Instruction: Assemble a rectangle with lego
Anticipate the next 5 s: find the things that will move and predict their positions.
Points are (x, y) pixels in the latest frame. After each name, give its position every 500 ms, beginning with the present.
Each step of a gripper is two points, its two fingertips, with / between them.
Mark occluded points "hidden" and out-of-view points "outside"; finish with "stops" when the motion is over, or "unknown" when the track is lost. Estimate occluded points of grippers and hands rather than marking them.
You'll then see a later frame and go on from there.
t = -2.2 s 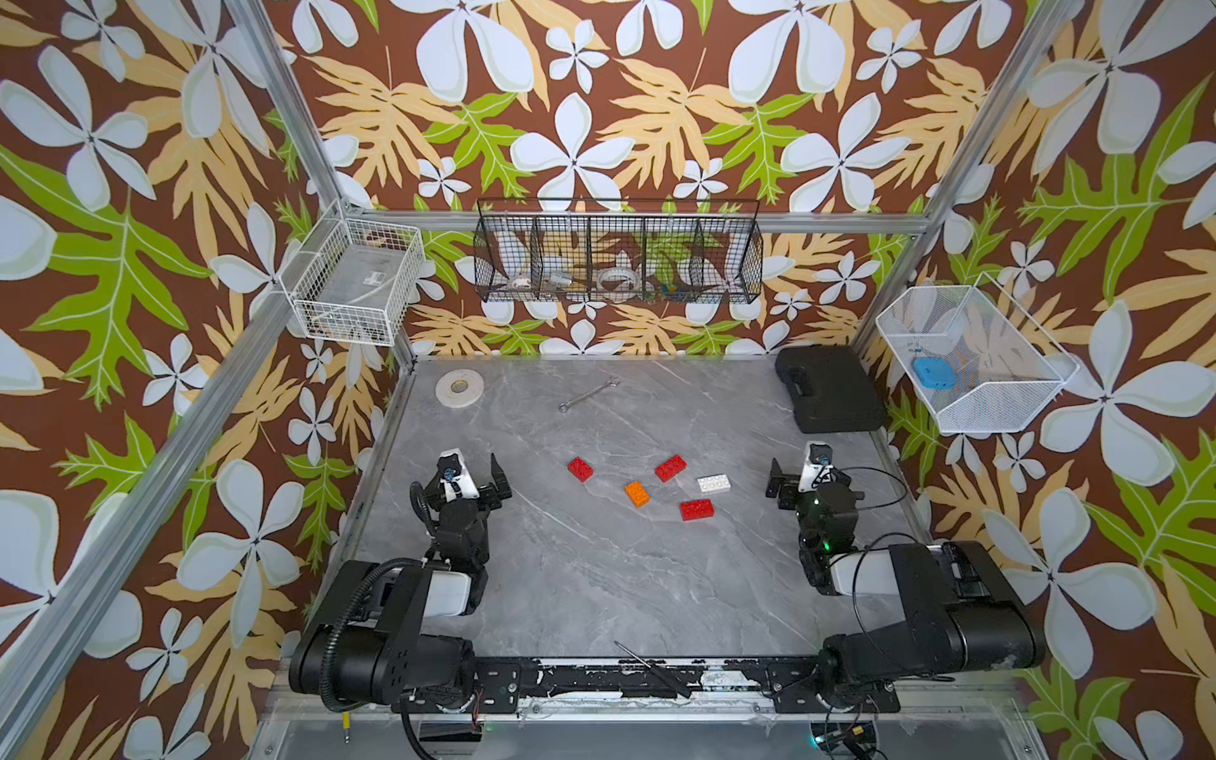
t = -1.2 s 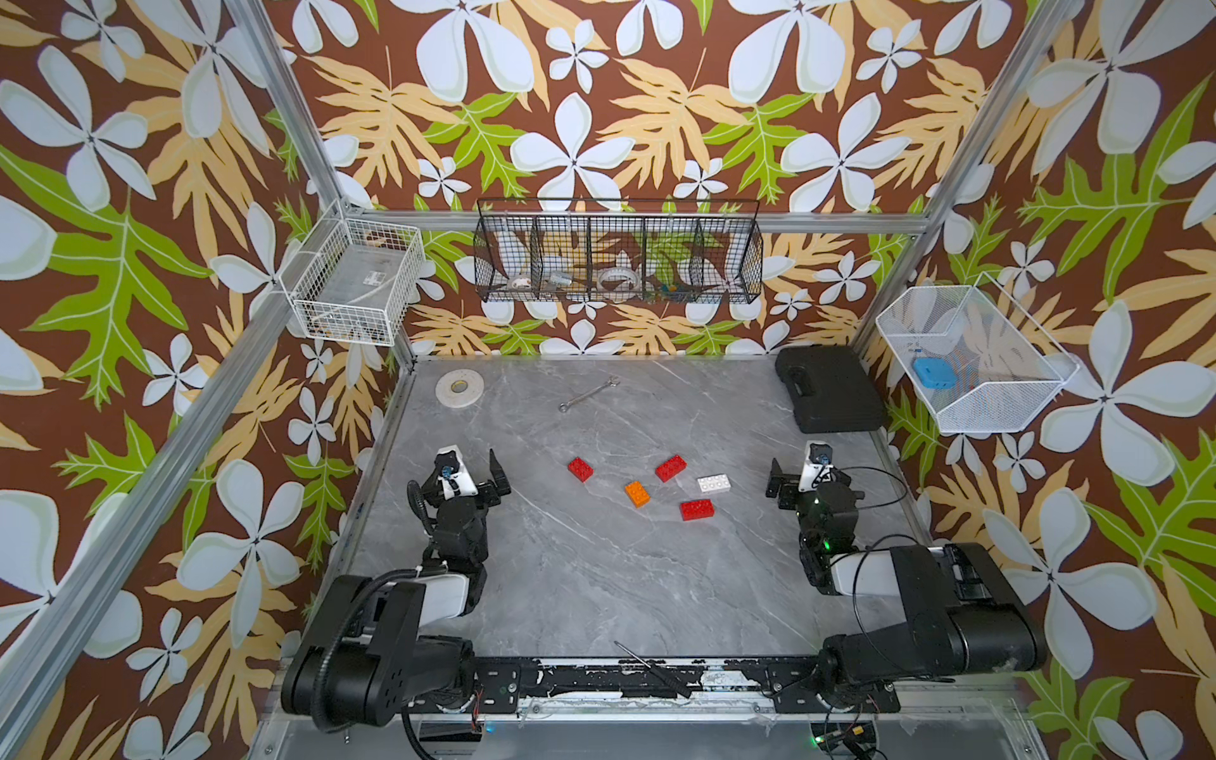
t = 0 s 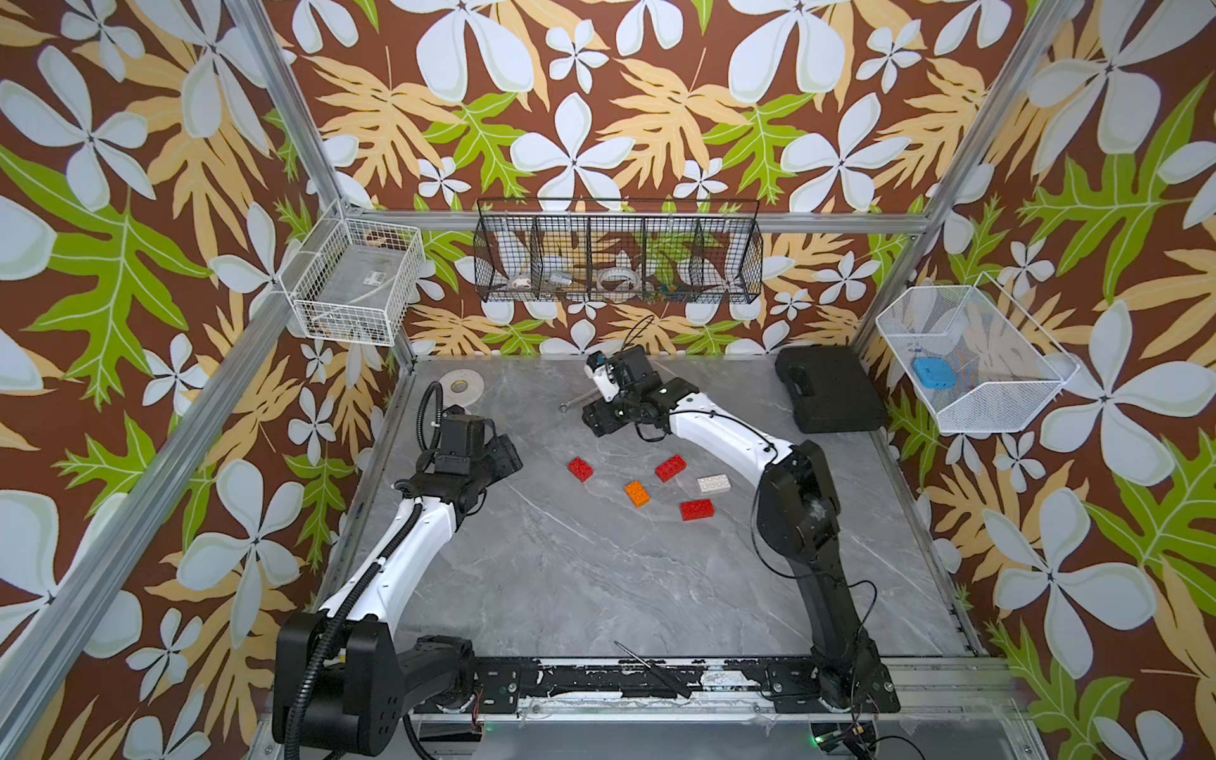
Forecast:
red lego brick: (580, 469) (580, 469) hidden hidden hidden hidden hidden hidden hidden hidden (606, 484)
robot's right gripper: (583, 419)/(611, 403) (565, 454)/(589, 435) (572, 469)/(592, 453) (570, 472)/(587, 458) (578, 471)/(589, 463) (605, 479)/(617, 477) (603, 483)/(615, 482) (602, 486)/(615, 485) (590, 482)/(616, 482) (609, 487)/(638, 481) (625, 496)/(647, 487)

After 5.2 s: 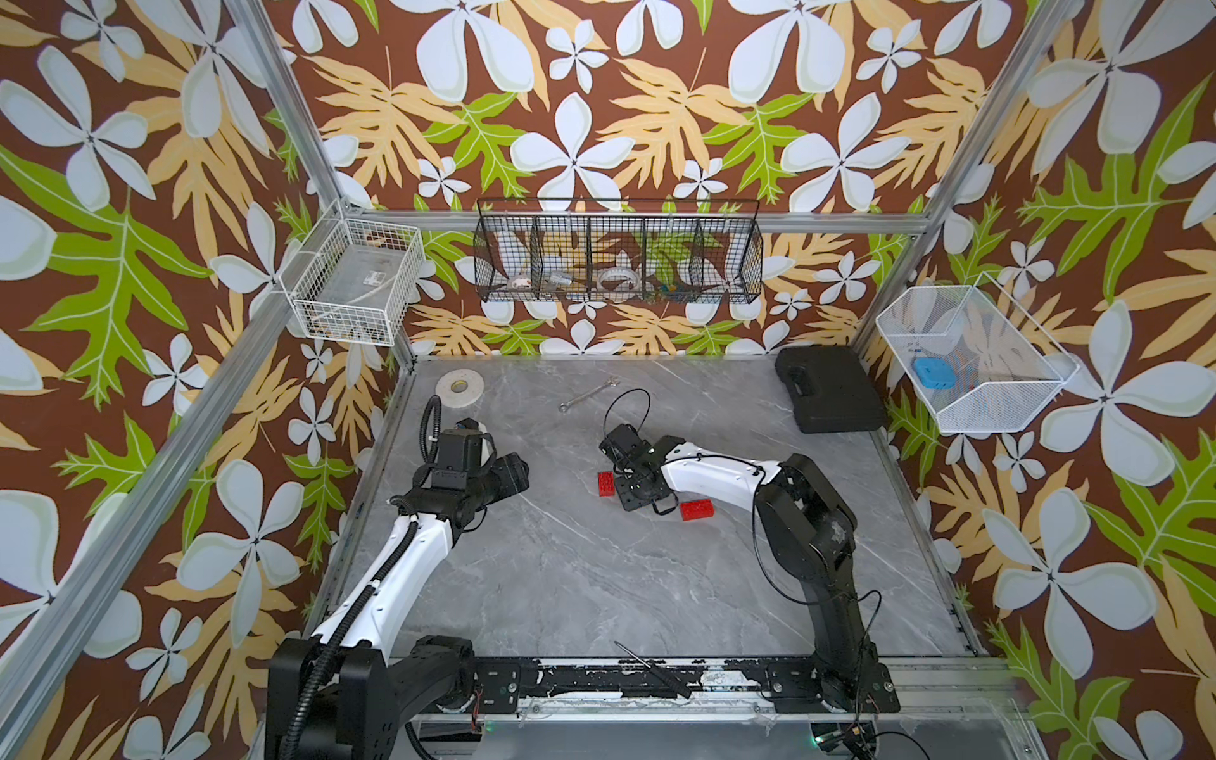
robot's right gripper: (629, 498)/(647, 490) (631, 502)/(642, 498) (612, 515)/(624, 513) (612, 508)/(623, 507) (606, 505)/(617, 504) (605, 505)/(618, 504) (602, 506)/(620, 503) (599, 505)/(620, 503) (594, 496)/(620, 492) (597, 473)/(619, 469) (598, 499)/(621, 493)

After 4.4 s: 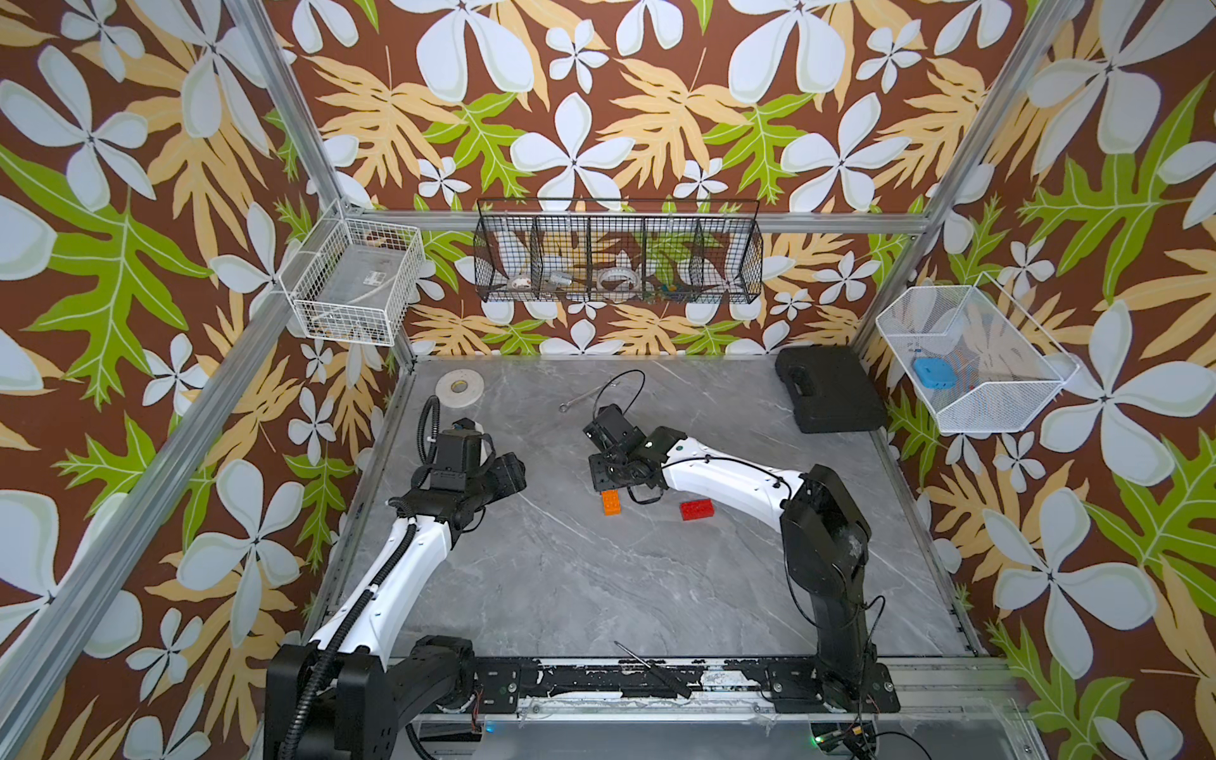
robot's right gripper: (595, 474)/(619, 469) (599, 496)/(622, 491) (601, 507)/(620, 502) (600, 507)/(618, 503) (599, 495)/(621, 488) (659, 470)/(676, 445) (705, 458)/(716, 432) (710, 493)/(716, 465) (706, 491)/(711, 464) (703, 492)/(707, 470) (703, 492)/(706, 474)

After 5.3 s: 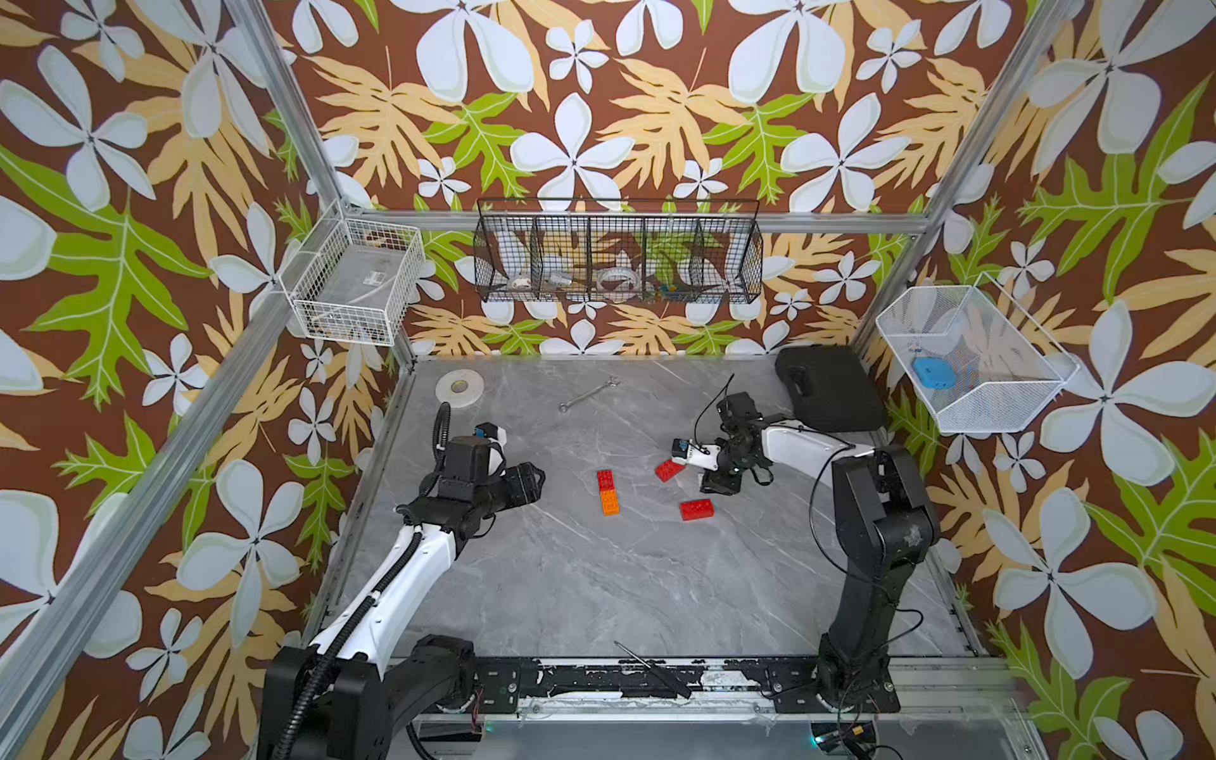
robot's left gripper: (515, 483)/(544, 475) (515, 483)/(544, 475) (515, 483)/(544, 475) (515, 484)/(544, 476) (503, 485)/(533, 476) (497, 491)/(527, 482) stops
robot's right gripper: (703, 491)/(706, 471) (703, 490)/(706, 474) (704, 488)/(706, 477) (678, 449)/(680, 437) (623, 460)/(621, 447) (611, 485)/(608, 473) stops

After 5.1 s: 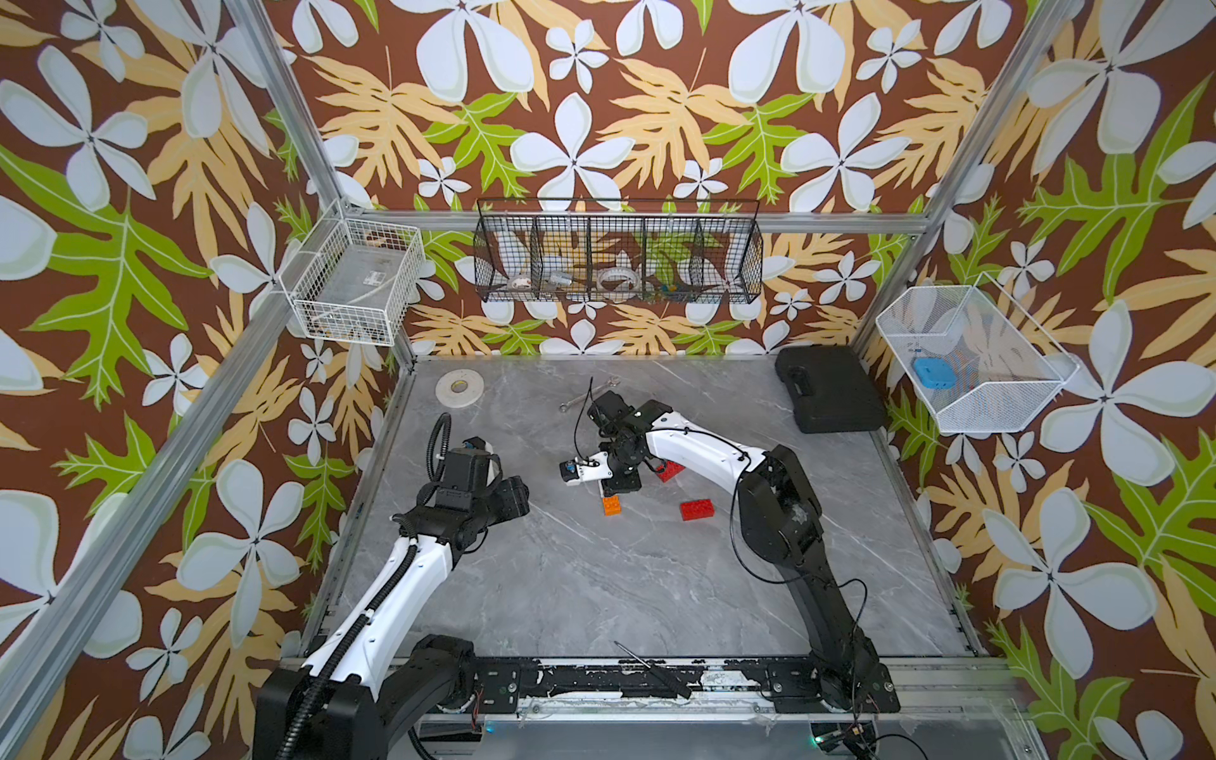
white lego brick: (608, 483) (608, 483) (613, 479) (616, 477) (622, 477) (631, 476) stops
robot's left gripper: (497, 501)/(527, 491) (497, 501)/(527, 492) (497, 501)/(527, 492) (497, 502)/(527, 492) (553, 513)/(558, 511) (590, 507)/(590, 507) (601, 511)/(601, 511) (605, 510)/(606, 509) (604, 504)/(605, 504) (606, 500)/(606, 500) (596, 512)/(596, 511)
robot's right gripper: (607, 493)/(605, 482) (606, 495)/(603, 484) (605, 481)/(603, 469) (614, 483)/(612, 471) (616, 481)/(614, 469) (630, 479)/(629, 467) (630, 480)/(629, 468) (628, 480)/(627, 468) (627, 483)/(626, 471) (626, 484)/(625, 472) (637, 491)/(636, 480)

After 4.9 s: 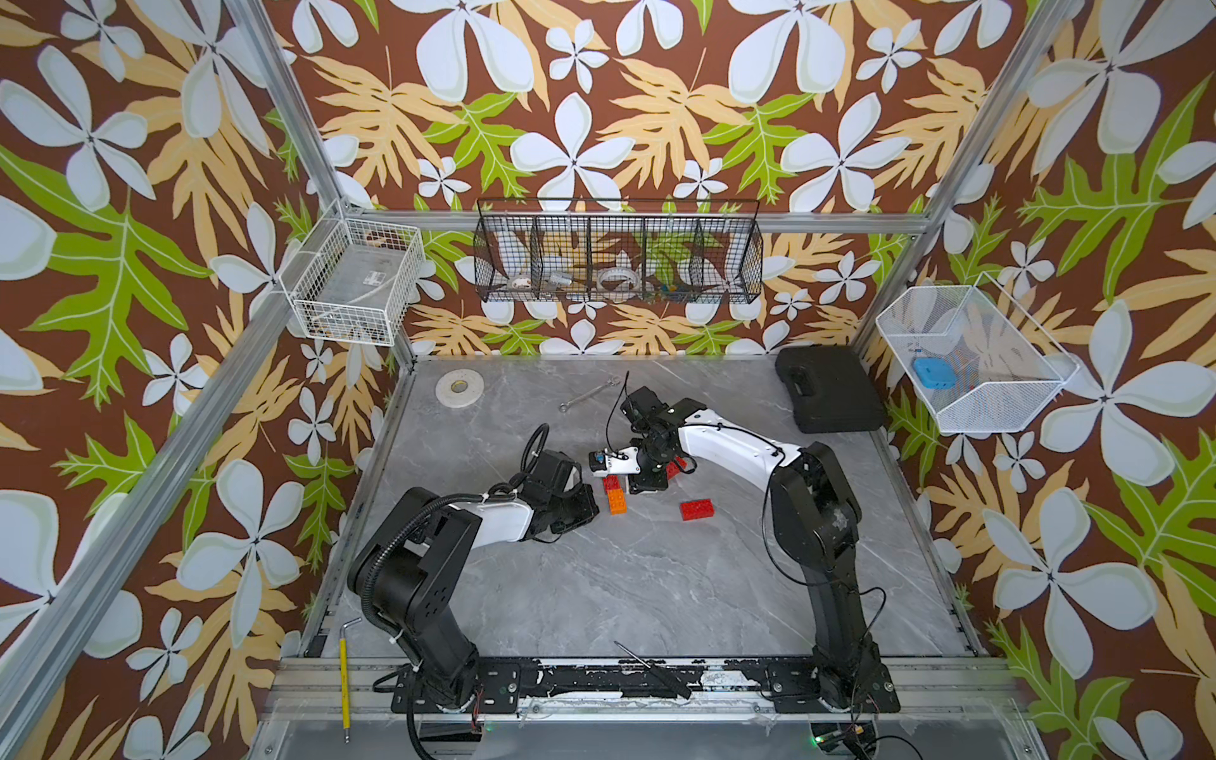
robot's left gripper: (597, 511)/(598, 510) (590, 520)/(591, 520) (586, 524)/(587, 524) (586, 525)/(586, 525) (594, 510)/(594, 510) (604, 502)/(604, 502) (605, 501)/(606, 501) (574, 504)/(574, 504) (562, 512)/(562, 512) stops

